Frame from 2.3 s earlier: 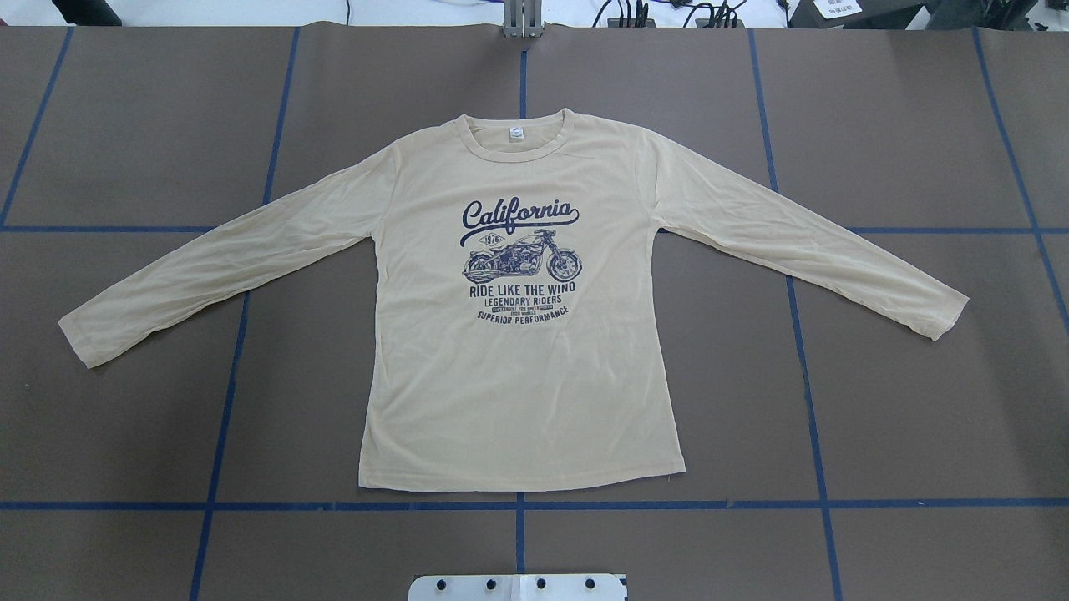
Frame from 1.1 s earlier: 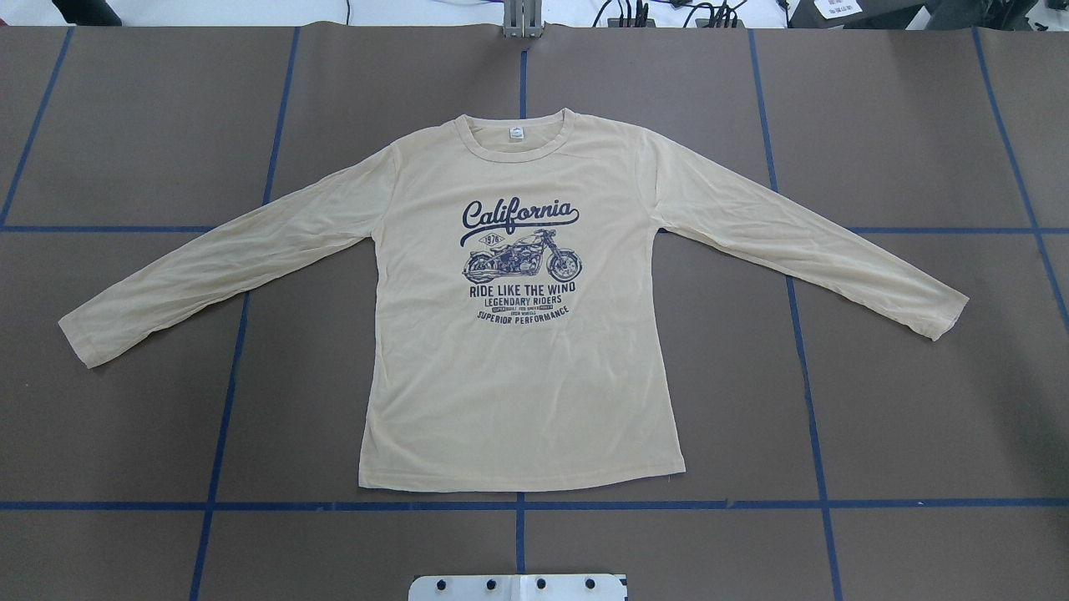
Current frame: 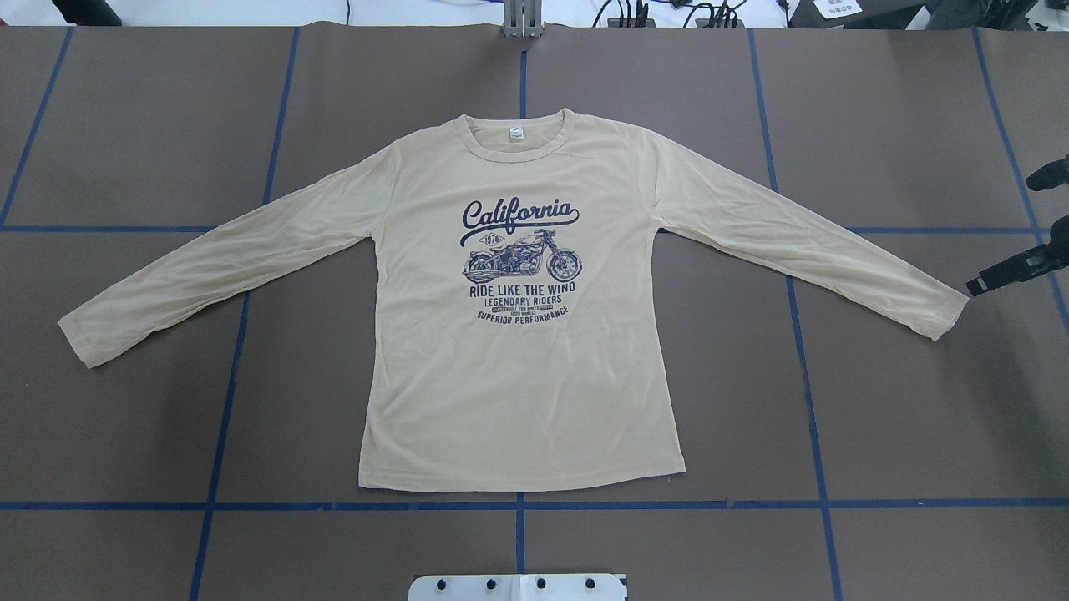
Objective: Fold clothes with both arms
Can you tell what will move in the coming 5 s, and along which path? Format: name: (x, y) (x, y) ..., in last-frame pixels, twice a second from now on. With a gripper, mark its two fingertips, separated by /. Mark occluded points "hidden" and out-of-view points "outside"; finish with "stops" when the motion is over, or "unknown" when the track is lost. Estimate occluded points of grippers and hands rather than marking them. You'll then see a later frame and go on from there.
cream long-sleeve shirt: (515, 297) (515, 297) (515, 297) (515, 297) (515, 297) (513, 297) (504, 295) (494, 292) (481, 289) (473, 290) (469, 296)
robot's right gripper: (975, 289)/(1020, 274) (946, 292)/(990, 277) (934, 302)/(973, 288) (939, 308)/(971, 296) (944, 306)/(959, 301) (943, 299)/(944, 299) (892, 268)/(892, 268) (790, 178)/(790, 178) (638, 65)/(639, 65) (448, 82)/(449, 82) (425, 117)/(425, 117)

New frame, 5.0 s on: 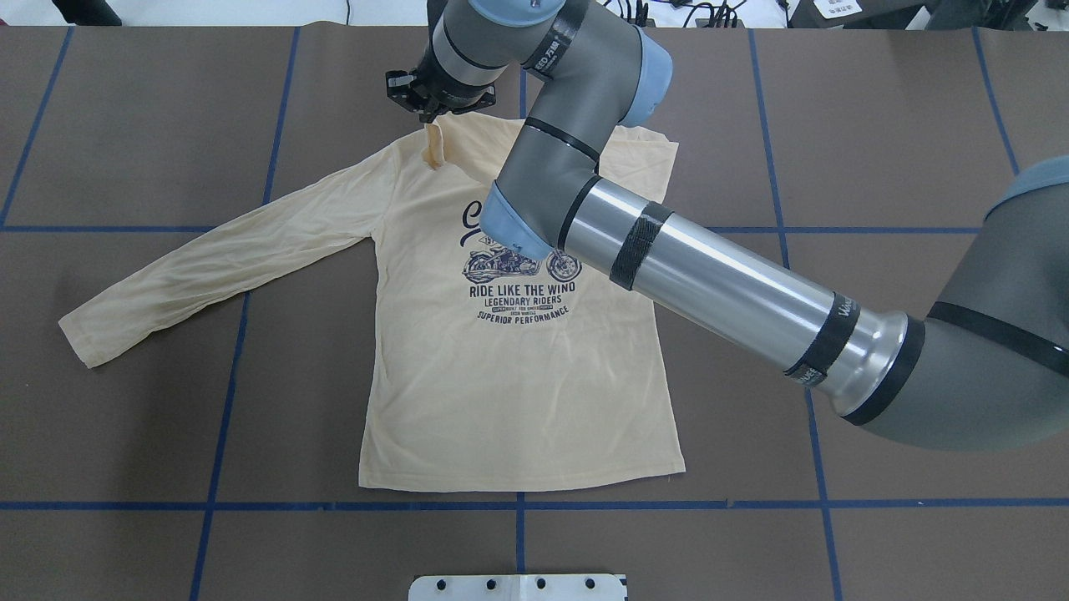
robot's left gripper: outside outside outside outside/(3, 169) outside/(56, 235) (44, 280)/(106, 273) (32, 303)/(95, 297) (41, 322)/(99, 317) (54, 330)/(101, 326) (67, 330)/(91, 328) (82, 327)/(83, 327)
robot's right gripper: (424, 117)/(425, 117) (397, 108)/(436, 112) (392, 100)/(460, 114) (490, 127)/(557, 140) (635, 166)/(705, 164) (739, 197)/(808, 185) (748, 203)/(816, 191) stops

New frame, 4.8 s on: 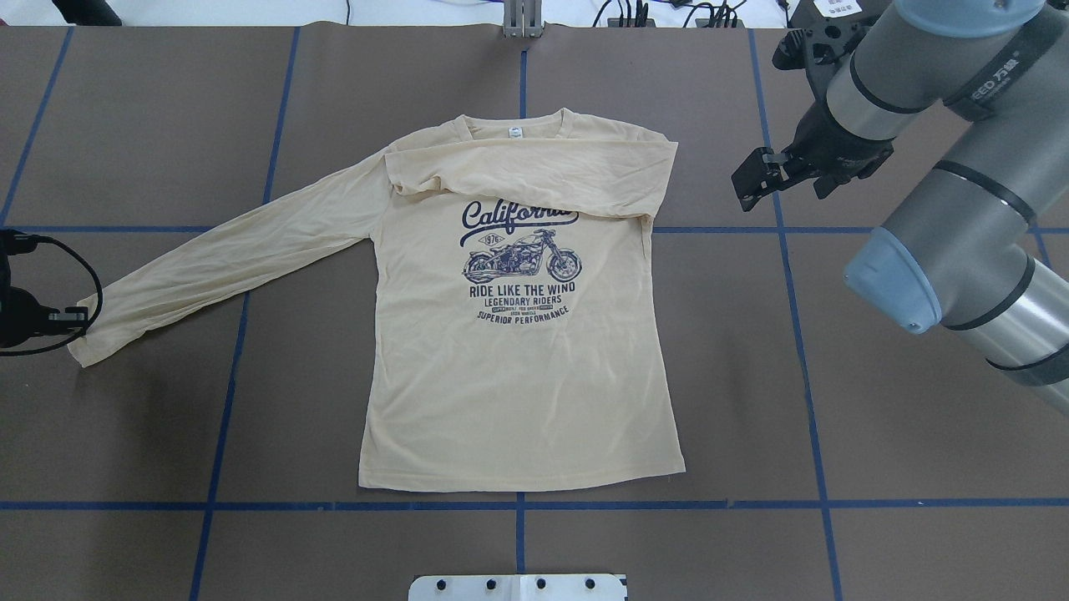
cream long-sleeve shirt: (471, 299) (473, 299) (482, 298) (496, 296) (511, 299) stops
robot's left gripper: (79, 329)/(82, 328) (95, 328)/(97, 328) (142, 274)/(143, 274) (259, 173)/(260, 173) (414, 106)/(415, 105) (522, 122)/(523, 121) (559, 158)/(560, 157) (583, 186)/(583, 185) (588, 189)/(589, 188) (589, 191)/(614, 175) (559, 191)/(610, 158)
robot's right gripper: (745, 205)/(814, 193) (751, 209)/(819, 197) (776, 216)/(845, 205) (807, 235)/(876, 224) (819, 244)/(889, 234) stops

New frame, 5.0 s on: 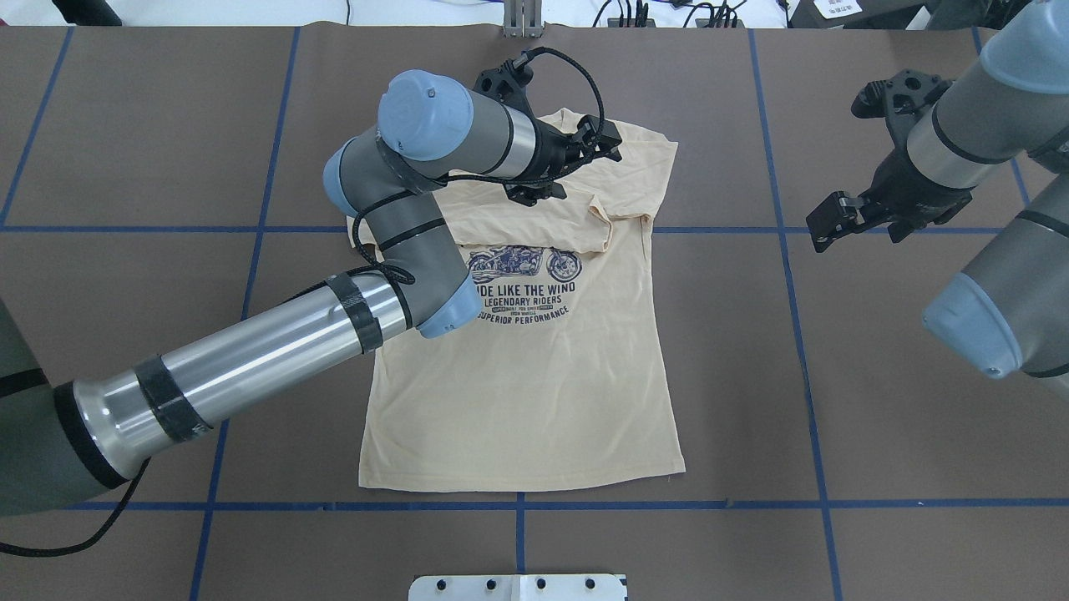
robot's left gripper: (563, 191)/(613, 158) (469, 202)/(522, 170) (375, 237)/(438, 213) (330, 273)/(394, 252) (323, 299)/(387, 281) (326, 306)/(389, 288) (329, 310)/(393, 292) stops
robot's right gripper: (818, 246)/(888, 236) (811, 250)/(883, 244) (776, 286)/(848, 287) (733, 344)/(802, 351) (693, 405)/(762, 414) (658, 457)/(727, 465) (638, 457)/(706, 464) (641, 459)/(707, 466) (644, 453)/(709, 458) (646, 453)/(705, 457) (656, 457)/(692, 460)

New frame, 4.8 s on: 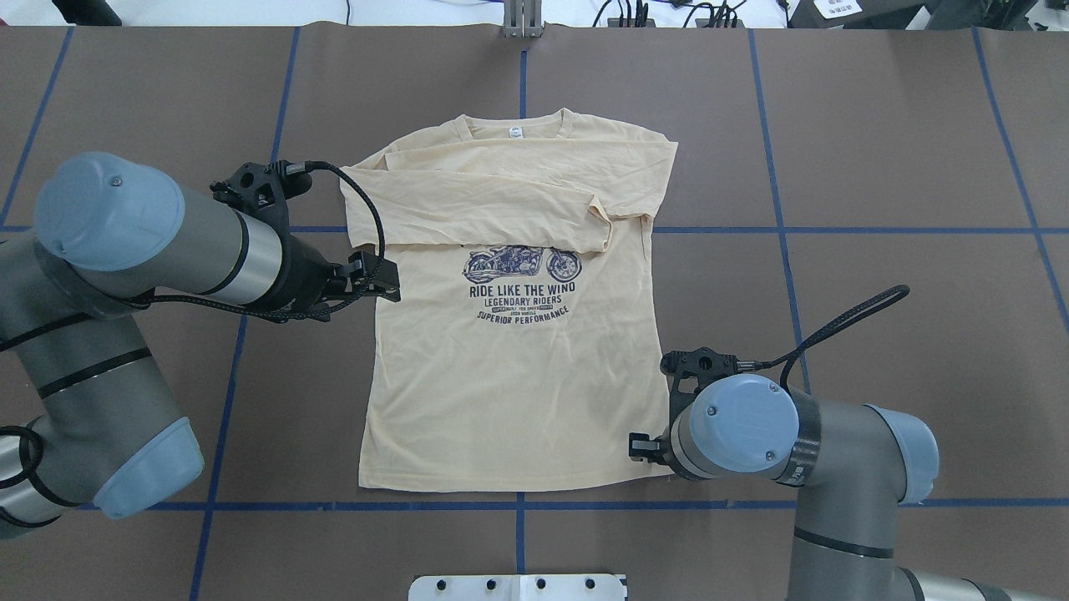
robot's left gripper: (332, 311)/(396, 294) (332, 311)/(396, 294) (332, 311)/(396, 294) (330, 328)/(395, 310) (343, 426)/(408, 407) (347, 484)/(409, 466) (350, 482)/(401, 466) (354, 476)/(395, 463) (362, 478)/(389, 469) (376, 477)/(376, 477) (367, 475)/(369, 475)
robot's right gripper: (651, 456)/(698, 459) (660, 458)/(687, 460) (671, 460)/(671, 460) (658, 455)/(659, 455) (655, 454)/(655, 454) (654, 452)/(655, 452) (655, 447)/(656, 447) (656, 444)/(656, 444) (658, 440)/(658, 441) (658, 438)/(659, 438) (667, 439)/(667, 439)

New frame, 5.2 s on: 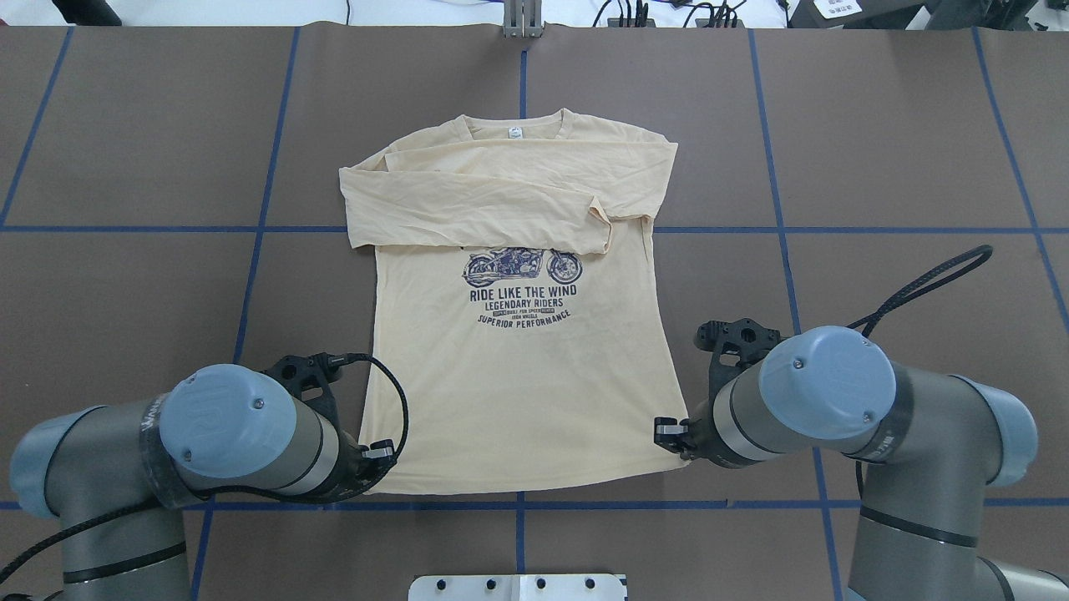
cream long-sleeve shirt: (518, 307) (531, 360) (532, 343) (527, 292) (524, 259) (524, 255) (524, 254) (524, 251) stops
robot's left gripper: (363, 482)/(364, 482) (370, 539)/(371, 539) (372, 512)/(373, 512) (365, 352)/(366, 352) (341, 217)/(342, 217) (364, 189)/(365, 188) (384, 183)/(385, 183) (399, 176)/(400, 176) (376, 176)/(377, 176) (370, 175)/(370, 174) (363, 176)/(379, 169)
robot's right gripper: (686, 452)/(687, 452) (721, 518)/(722, 519) (711, 481)/(712, 481) (683, 338)/(684, 338) (691, 220)/(691, 220) (665, 173)/(665, 173) (654, 167)/(655, 167) (651, 165)/(651, 165) (656, 164)/(656, 164) stops

